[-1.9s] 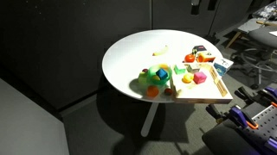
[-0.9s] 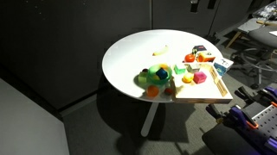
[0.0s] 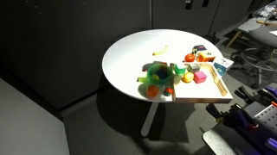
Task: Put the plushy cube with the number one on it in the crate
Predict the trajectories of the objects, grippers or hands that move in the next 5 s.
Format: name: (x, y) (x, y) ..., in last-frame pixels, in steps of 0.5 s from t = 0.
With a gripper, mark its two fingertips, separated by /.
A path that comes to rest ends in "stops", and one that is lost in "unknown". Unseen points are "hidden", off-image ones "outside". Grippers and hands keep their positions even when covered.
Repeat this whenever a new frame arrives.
gripper: (205, 7)/(190, 10) (205, 14)/(190, 17) (203, 17)/(189, 20) (204, 18)/(190, 21) (204, 18)/(190, 22) (207, 21)/(193, 24) (209, 25)/(195, 28) (210, 31)/(197, 34) (211, 34)/(199, 38) (212, 38)/(200, 42) (212, 37)/(200, 41)

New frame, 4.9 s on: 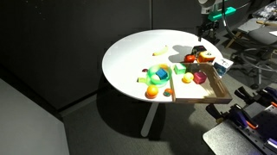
gripper: (212, 37)/(200, 41) (212, 38)/(200, 42) (212, 41)/(200, 45) (210, 44)/(198, 48) (207, 44)/(196, 48) (205, 45)/(195, 48) (203, 46)/(193, 50) (203, 46)/(193, 50) (202, 47)/(195, 49) (200, 47)/(197, 48) (199, 45)/(197, 45)

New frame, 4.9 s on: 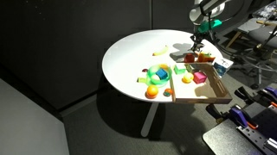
black checkered plush cube: (198, 48) (197, 46) (198, 46) (201, 46) (204, 47) (209, 53) (214, 57) (214, 60) (212, 62) stops
orange and yellow plush cube: (206, 58) (206, 58) (206, 57) (206, 57) (205, 56) (201, 57) stops
gripper: (199, 45)/(197, 46) (198, 43)/(196, 44) (198, 45)/(197, 45) (201, 41)/(199, 42) (202, 43)/(200, 43) (208, 49)/(206, 50) (214, 55)/(213, 55) (214, 57)/(213, 58) (211, 59)/(208, 62) (214, 56)/(206, 62) (213, 56)/(206, 62)

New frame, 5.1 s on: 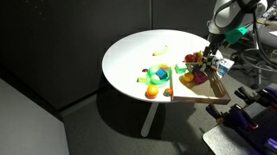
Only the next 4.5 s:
gripper: (214, 55)/(206, 61) (214, 54)/(206, 60) (215, 54)/(207, 60) (215, 54)/(207, 60) (214, 53)/(205, 58) (219, 51)/(209, 57) (231, 53)/(220, 58) (238, 50)/(228, 56) (240, 43)/(230, 50) (242, 42)/(232, 49)

